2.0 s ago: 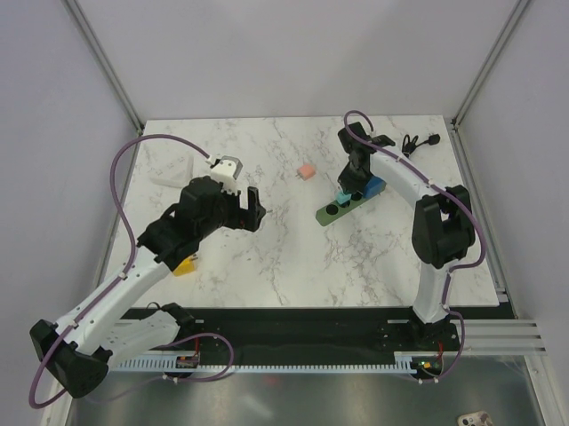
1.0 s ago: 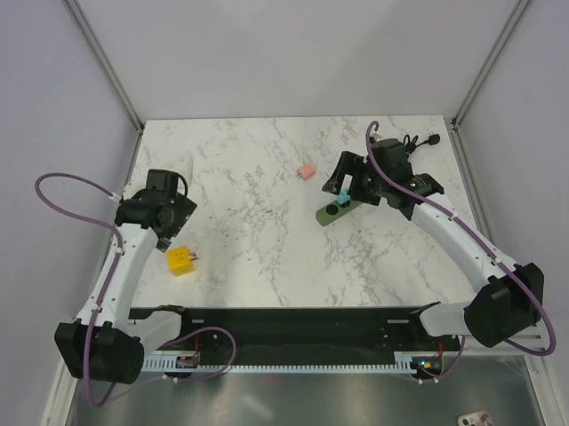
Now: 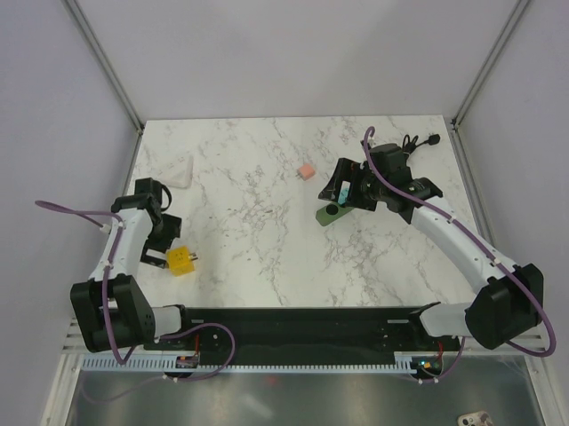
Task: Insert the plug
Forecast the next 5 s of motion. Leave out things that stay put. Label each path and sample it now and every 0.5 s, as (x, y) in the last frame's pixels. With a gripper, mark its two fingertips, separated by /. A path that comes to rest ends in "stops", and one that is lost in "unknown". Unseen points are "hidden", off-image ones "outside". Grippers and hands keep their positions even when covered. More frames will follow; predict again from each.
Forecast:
yellow cube plug adapter: (180, 261) (183, 260) (202, 240) (246, 205) (282, 210) (289, 205) (291, 187) (294, 182) (296, 188) (294, 190) (296, 210)
robot's left gripper: (166, 266)/(176, 238) (173, 271)/(182, 245) (185, 255)/(193, 238) (237, 203)/(248, 191) (272, 207)/(286, 212) (276, 202)/(289, 218) (279, 186)/(291, 187) (285, 178)/(296, 182) (287, 180)/(298, 195) (283, 179)/(296, 191) (284, 192)/(294, 212)
robot's right gripper: (321, 196)/(346, 202) (321, 196)/(346, 203) (320, 197)/(345, 203) (310, 204)/(330, 208) (313, 197)/(335, 204) (318, 190)/(341, 195) (310, 175)/(333, 163) (306, 161)/(333, 147) (308, 162)/(336, 156) (309, 169)/(338, 163) (313, 174)/(340, 169)

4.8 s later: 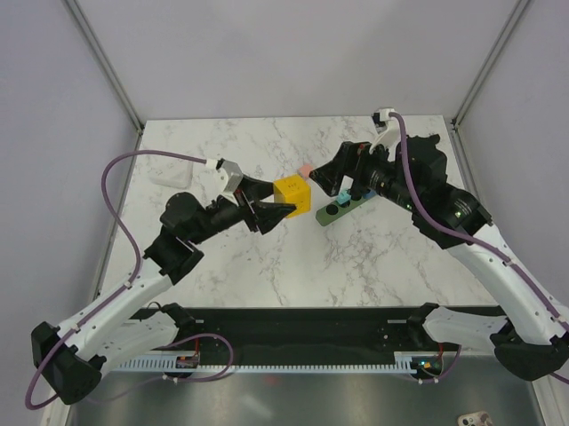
yellow cube plug adapter: (293, 195) (303, 242) (301, 260) (299, 268) (297, 272) (295, 273) (294, 272) (294, 271) (294, 270) (298, 270) (300, 248)
robot's left gripper: (283, 186)/(294, 203) (300, 225)/(296, 253) (302, 244)/(291, 270) (302, 254)/(287, 276) (299, 258)/(283, 279) (301, 258)/(285, 278) (303, 256)/(288, 276) (303, 257)/(289, 276) (304, 257)/(290, 274) (309, 222)/(291, 246) (267, 158)/(279, 163)
robot's right gripper: (312, 172)/(339, 167) (311, 204)/(331, 187) (319, 245)/(328, 218) (328, 265)/(322, 220) (318, 297)/(293, 255) (298, 293)/(276, 255) (300, 289)/(278, 252) (303, 284)/(281, 250) (300, 280)/(284, 256) (301, 279)/(288, 252) (297, 258)/(305, 232)

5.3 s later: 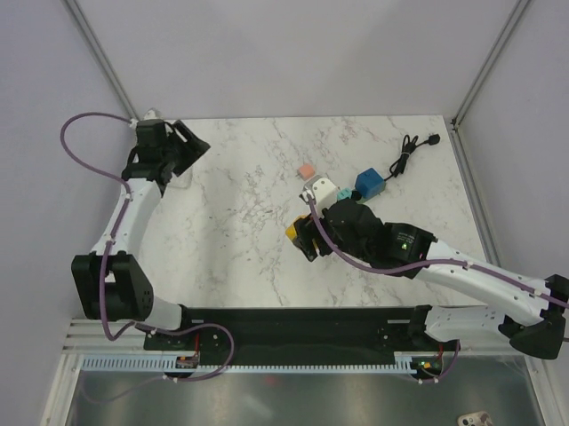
yellow cube plug adapter: (300, 231) (297, 228) (295, 224) (293, 222) (299, 224) (311, 228) (319, 233) (318, 231) (311, 222) (275, 194) (273, 199)
white triangular power strip: (175, 174) (175, 174) (175, 174) (177, 173) (197, 183) (234, 200) (261, 210) (266, 214) (265, 220) stops
robot's left gripper: (194, 160)/(208, 146) (176, 198)/(184, 177) (174, 197)/(178, 177) (175, 187)/(177, 172) (186, 185)/(187, 180) (232, 210)/(232, 203) (255, 219)/(255, 212) (262, 226)/(262, 216) (256, 245)/(260, 219) (218, 199)/(229, 175) (234, 194)/(237, 191)
robot's right gripper: (296, 239)/(315, 223) (293, 232)/(314, 219) (291, 229)/(312, 216) (288, 229)/(308, 216) (293, 232)/(313, 220) (307, 234)/(328, 222) (313, 239)/(335, 229) (313, 238)/(335, 228) (307, 224)/(330, 217) (266, 196)/(288, 189) (262, 209)/(282, 201)

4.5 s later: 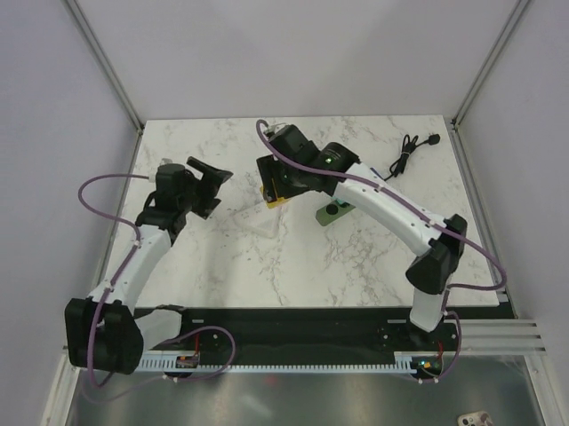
yellow cube plug adapter: (275, 193) (274, 199) (278, 199) (284, 199) (289, 214) (287, 215) (282, 214) (284, 219) (282, 217) stops
white triangular power strip: (261, 221) (261, 221) (261, 221) (266, 230) (265, 235) stops
robot's left gripper: (220, 199)/(231, 175) (234, 196)/(237, 192) (254, 189)/(254, 189) (273, 213)/(273, 213) (256, 200)/(258, 198) (233, 194)/(241, 188) (242, 209)/(244, 207) (251, 218)/(253, 216) (255, 219)/(256, 217) (251, 219)/(253, 218) (248, 223)/(249, 221)
robot's right gripper: (267, 196)/(290, 189) (262, 210)/(282, 202) (271, 201)/(291, 193) (274, 202)/(293, 194) (282, 221)/(301, 214) (270, 210)/(291, 207) (271, 216)/(292, 213) (273, 222)/(294, 218) (271, 219)/(292, 215) stops

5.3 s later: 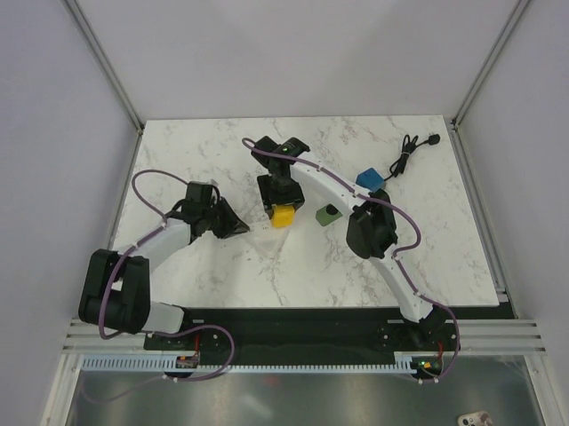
robot's left gripper: (246, 229)/(247, 228) (237, 209)/(238, 208) (224, 209)/(226, 208) (222, 210)/(224, 208) (221, 210)/(225, 207) (218, 205)/(229, 198) (218, 202)/(231, 194) (222, 202)/(236, 194) (226, 204)/(239, 197) (228, 205)/(241, 199) (238, 203)/(250, 197)
robot's right gripper: (272, 217)/(293, 213) (274, 220)/(294, 215) (274, 223)/(294, 217) (274, 226)/(294, 221) (273, 225)/(293, 219) (273, 219)/(292, 212) (263, 207)/(289, 199) (285, 165)/(309, 160) (300, 169)/(318, 165) (302, 170)/(312, 168) (305, 167)/(317, 167)

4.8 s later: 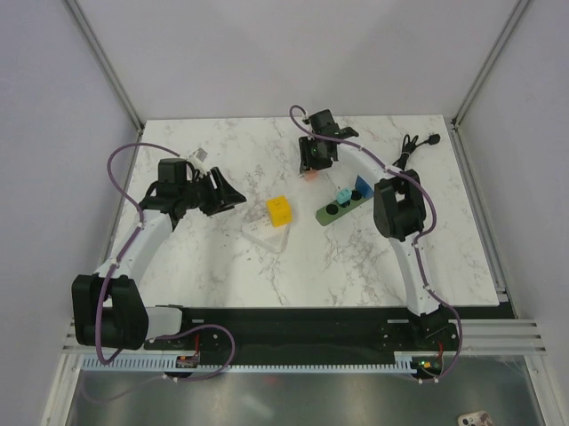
small pink plug: (309, 174) (283, 184) (276, 182) (273, 183) (264, 191) (261, 191) (256, 203) (259, 207) (261, 211) (263, 215) (264, 216)
robot's left gripper: (233, 205)/(244, 199) (252, 197)/(263, 195) (258, 188)/(269, 198) (262, 181)/(271, 202) (269, 183)/(277, 205) (268, 187)/(273, 203) (266, 200)/(272, 213) (264, 207)/(270, 220) (264, 210)/(270, 222) (264, 215)/(271, 225) (265, 209)/(275, 222)
robot's right gripper: (304, 170)/(315, 169) (277, 176)/(287, 178) (271, 172)/(276, 179) (272, 174)/(271, 182) (261, 186)/(260, 195) (259, 185)/(258, 195) (268, 174)/(272, 184) (266, 182)/(277, 184) (258, 206)/(269, 206) (257, 211)/(265, 211) (253, 210)/(260, 209)

